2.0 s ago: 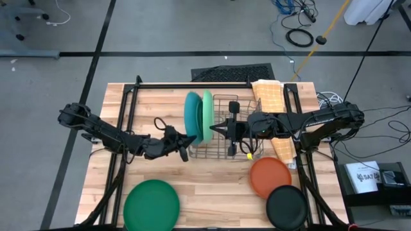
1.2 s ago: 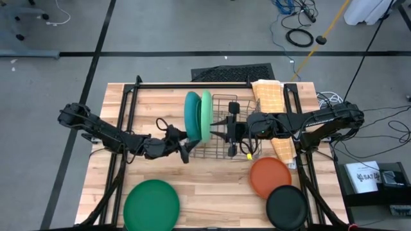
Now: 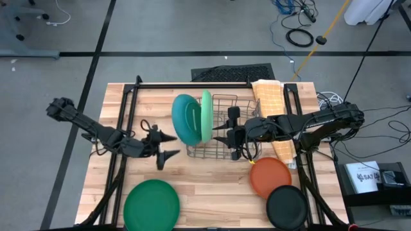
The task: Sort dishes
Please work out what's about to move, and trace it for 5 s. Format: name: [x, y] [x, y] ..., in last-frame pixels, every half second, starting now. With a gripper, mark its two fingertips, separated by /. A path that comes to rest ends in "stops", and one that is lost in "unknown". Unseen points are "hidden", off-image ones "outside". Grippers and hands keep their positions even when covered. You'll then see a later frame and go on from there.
dark green plate: [152, 207] [152, 207] [152, 207] [152, 206] [165, 205] [180, 197] [191, 190] [189, 188] [169, 192] [154, 194] [177, 177]
robot's left gripper: [178, 138]/[180, 150] [164, 169]/[165, 180] [155, 174]/[157, 185] [155, 175]/[157, 185] [167, 178]/[167, 179] [184, 169]/[184, 169] [189, 170]/[189, 171] [190, 167]/[190, 167] [175, 172]/[175, 172] [156, 176]/[156, 177] [180, 171]/[180, 171]
robot's right gripper: [213, 137]/[213, 129] [213, 138]/[212, 130] [213, 138]/[212, 130] [214, 138]/[213, 131] [214, 138]/[213, 130] [218, 137]/[218, 129] [222, 147]/[221, 139] [225, 155]/[223, 147] [213, 158]/[209, 150] [202, 165]/[198, 158] [225, 159]/[219, 152]

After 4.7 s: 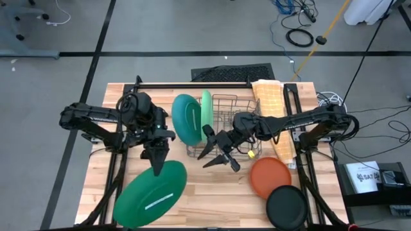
light green plate: [207, 116] [207, 116] [207, 116] [205, 116] [202, 117] [199, 118] stops
dark green plate: [150, 194] [191, 169] [231, 144] [238, 131] [236, 122] [234, 118] [233, 121] [233, 120] [232, 114] [232, 107] [232, 103]
robot's left gripper: [156, 176]/[156, 176] [203, 151]/[203, 152] [230, 111]/[230, 112] [228, 106]/[228, 106] [225, 99]/[225, 99] [223, 99]/[223, 99] [224, 103]/[224, 104] [222, 99]/[223, 101] [203, 82]/[210, 93] [209, 97]/[215, 106] [217, 99]/[219, 101]
robot's right gripper: [203, 165]/[198, 158] [235, 149]/[230, 142] [241, 121]/[241, 112] [257, 109]/[260, 98] [243, 114]/[246, 104] [237, 115]/[240, 105] [233, 112]/[236, 107] [237, 106]/[237, 106] [242, 100]/[242, 100] [244, 94]/[245, 93] [245, 88]/[245, 88]

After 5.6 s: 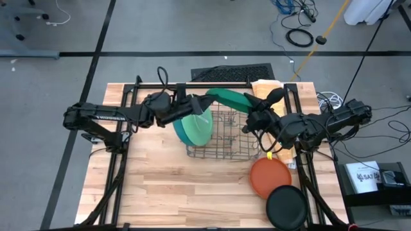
dark green plate: [232, 101] [231, 99] [227, 98] [223, 94] [220, 89] [217, 85] [213, 79] [215, 95] [217, 113] [213, 113] [212, 115]
robot's left gripper: [215, 94]/[218, 95] [214, 88]/[217, 88] [214, 84]/[217, 83] [214, 83]/[215, 83] [217, 90]/[218, 91] [219, 100]/[219, 100] [216, 99]/[216, 99] [220, 118]/[220, 119] [219, 133]/[219, 133] [215, 132]/[215, 132] [216, 134]/[216, 135]
robot's right gripper: [243, 95]/[243, 95] [235, 103]/[235, 103] [229, 106]/[230, 106] [228, 105]/[229, 104] [225, 110]/[229, 102] [225, 112]/[230, 103] [226, 118]/[232, 109] [237, 121]/[243, 112] [243, 115]/[251, 106] stops

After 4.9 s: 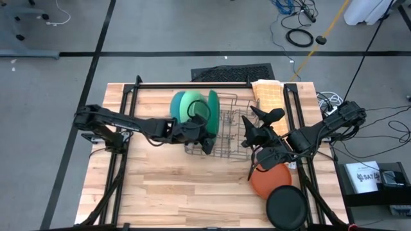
dark green plate: [213, 116] [211, 115] [211, 115] [211, 115] [210, 114] [204, 113] stops
robot's left gripper: [215, 134]/[215, 134] [214, 136]/[216, 137] [211, 135]/[213, 138] [207, 133]/[210, 136] [202, 125]/[205, 128] [192, 114]/[194, 119] [185, 116]/[188, 121] [189, 121]/[192, 125] [192, 127]/[195, 131] stops
robot's right gripper: [243, 115]/[251, 106] [243, 116]/[250, 107] [237, 116]/[243, 107] [234, 115]/[240, 105] [233, 116]/[239, 106] [217, 125]/[219, 114] [239, 156]/[239, 146] [265, 189]/[264, 178] [284, 195]/[282, 183] [282, 194]/[280, 184] [281, 191]/[281, 190]

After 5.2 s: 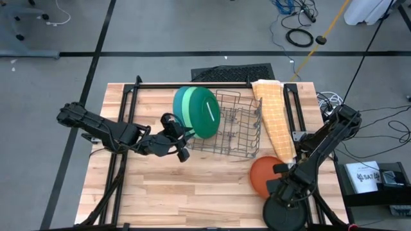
teal plate: [189, 112] [189, 112] [189, 112] [189, 112] [189, 112] [189, 112] [189, 112] [189, 112] [189, 112] [186, 111] [173, 105]
light green plate: [196, 112] [196, 112] [196, 112] [196, 112] [196, 112] [196, 112] [196, 112] [196, 112] [196, 112] [194, 111] [180, 105]
dark green plate: [204, 113] [204, 113] [204, 113] [204, 113] [204, 113] [204, 113] [204, 113] [204, 113] [204, 113] [202, 112] [189, 106]
black plate: [284, 210] [252, 189] [239, 159] [238, 160] [237, 161] [236, 158] [236, 152] [236, 136] [233, 110] [225, 109] [216, 104]
wire dish rack: [225, 123] [225, 123] [225, 123] [225, 123] [225, 123] [225, 123] [225, 123] [225, 123] [225, 123] [222, 121] [209, 116]
robot's left gripper: [193, 128]/[195, 133] [203, 142]/[204, 147] [208, 154]/[207, 157] [218, 152]/[215, 154] [218, 151]/[216, 152] [222, 157]/[219, 158] [220, 155]/[219, 155] [221, 145]/[220, 146] [229, 123]/[229, 124] [225, 117]/[226, 117] [217, 112]/[219, 113]
robot's right gripper: [282, 192]/[282, 192] [259, 168]/[259, 168] [250, 140]/[250, 140] [245, 136]/[245, 136] [244, 138]/[244, 138] [240, 138]/[240, 138] [237, 137]/[237, 135] [236, 116]/[238, 102] [245, 102]/[247, 89] [247, 108]/[248, 95] [248, 116]/[248, 103]

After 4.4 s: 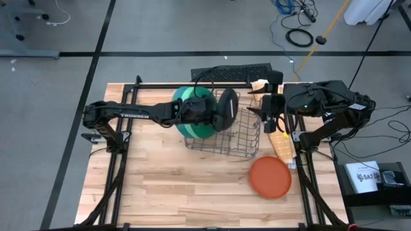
teal plate: [189, 112] [175, 106] stops
light green plate: [196, 112] [183, 106] stops
dark green plate: [204, 113] [191, 107] stops
black plate: [227, 110] [218, 105] [213, 105] [213, 110] [213, 111] [212, 110] [212, 110] [211, 110] [207, 110] [203, 111] [203, 111]
wire dish rack: [225, 123] [211, 117] stops
robot's left gripper: [225, 116]/[226, 116] [218, 112]/[219, 113] [213, 113]/[215, 114] [213, 116]/[215, 118] [209, 115]/[215, 120] [207, 109]/[213, 115] [184, 101]/[190, 109] [169, 101]/[176, 109] [170, 105]/[176, 112] [171, 108]/[177, 115] [172, 109]/[179, 116]
robot's right gripper: [247, 107]/[248, 94] [247, 115]/[248, 102] [248, 118]/[248, 104] [248, 118]/[248, 104] [248, 118]/[248, 105] [245, 124]/[244, 112] [222, 117]/[223, 114] [218, 110]/[218, 110] [204, 109]/[204, 109] [231, 127]/[231, 127] [255, 165]/[255, 165]

